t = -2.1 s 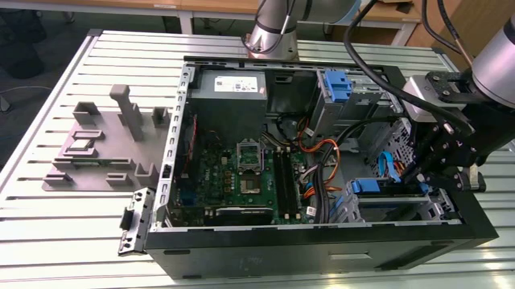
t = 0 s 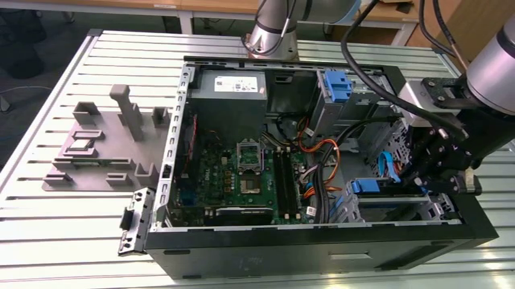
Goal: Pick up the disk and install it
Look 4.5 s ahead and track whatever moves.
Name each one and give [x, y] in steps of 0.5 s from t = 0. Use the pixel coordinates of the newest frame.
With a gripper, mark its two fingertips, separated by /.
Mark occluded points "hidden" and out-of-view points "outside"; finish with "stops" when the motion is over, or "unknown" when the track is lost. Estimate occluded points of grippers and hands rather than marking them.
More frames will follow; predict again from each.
robot gripper: [399, 179]/[404, 185] [402, 175]/[407, 183] [404, 172]/[409, 180] [407, 168]/[412, 177] [409, 164]/[415, 174] [409, 163]/[415, 173] [408, 163]/[413, 173] stops

